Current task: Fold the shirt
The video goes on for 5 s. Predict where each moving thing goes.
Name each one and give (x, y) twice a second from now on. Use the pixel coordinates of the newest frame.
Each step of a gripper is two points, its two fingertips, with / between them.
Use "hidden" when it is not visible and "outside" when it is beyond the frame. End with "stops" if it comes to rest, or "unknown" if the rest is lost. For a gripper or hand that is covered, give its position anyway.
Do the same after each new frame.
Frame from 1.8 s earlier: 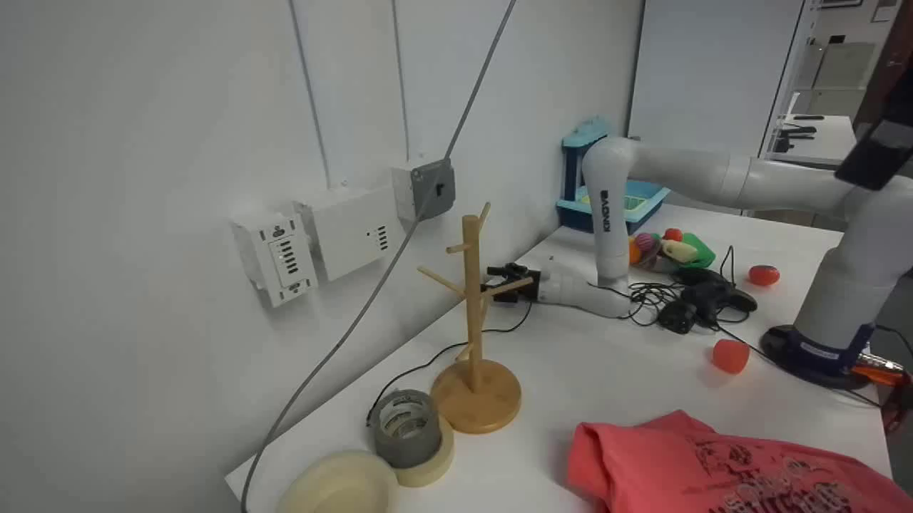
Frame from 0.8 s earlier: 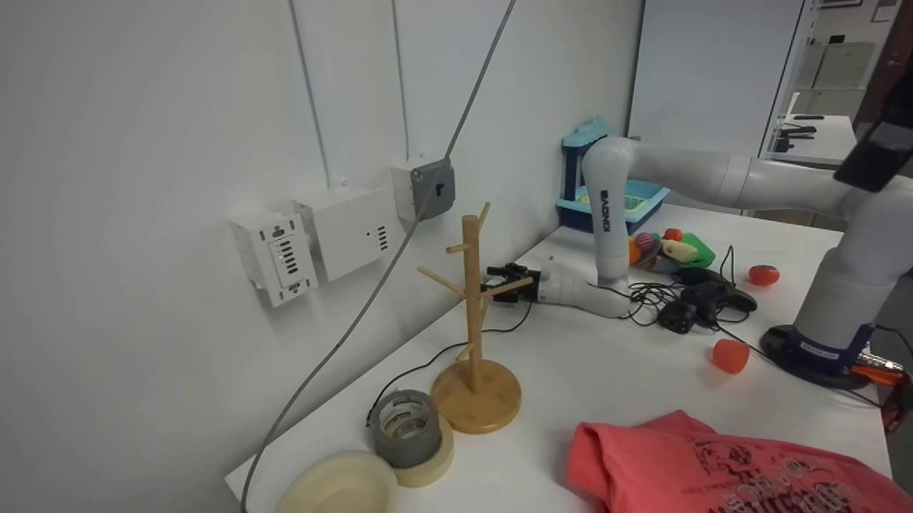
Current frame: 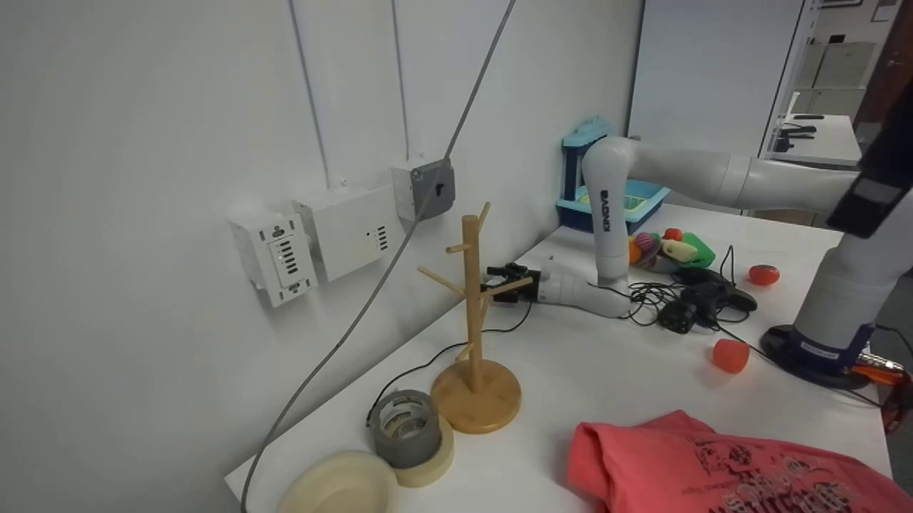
black robot gripper: (846, 231)/(890, 219) (854, 275)/(896, 260) (862, 318)/(902, 301) (869, 359)/(907, 339) outside outside (899, 477)/(912, 463) (876, 468)/(912, 454) (837, 470)/(884, 456) (832, 475)/(868, 463) (833, 480)/(855, 470)

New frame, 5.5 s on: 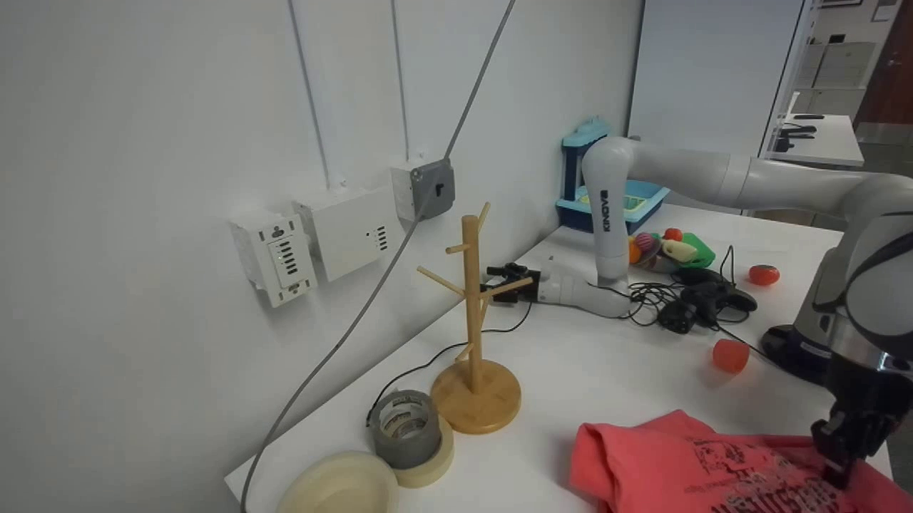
red printed shirt: (730, 479) (726, 471) (721, 464) (711, 461) (690, 467) (669, 474) (661, 474) stops
black robot gripper: (833, 484)/(842, 477) (797, 458)/(804, 451) (761, 432)/(766, 425) (723, 424)/(729, 414) (681, 450)/(695, 433) (639, 477)/(660, 452) (603, 470)/(639, 441) (613, 438)/(656, 407) (669, 397)/(709, 366) (696, 379)/(735, 349) (688, 370)/(725, 341)

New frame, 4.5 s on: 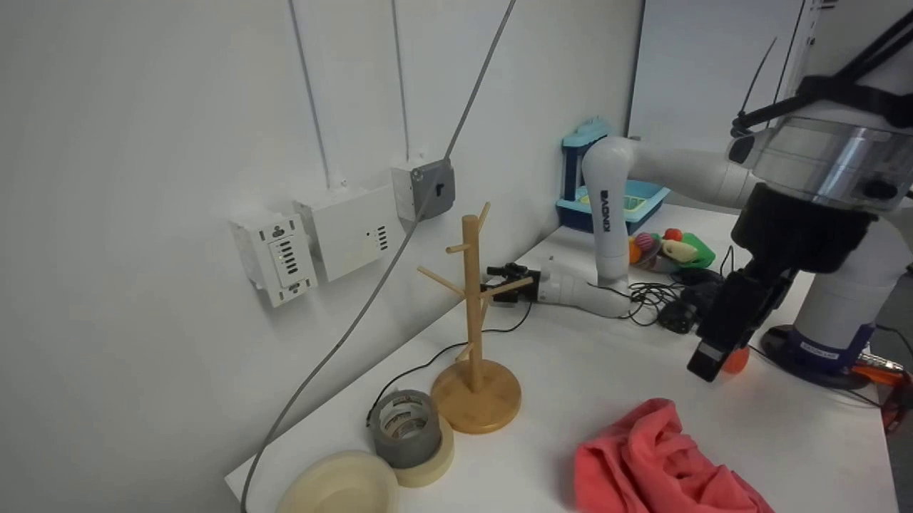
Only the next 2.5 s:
black robot gripper: (698, 378)/(736, 348) (687, 370)/(724, 341) (690, 359)/(726, 332) stops

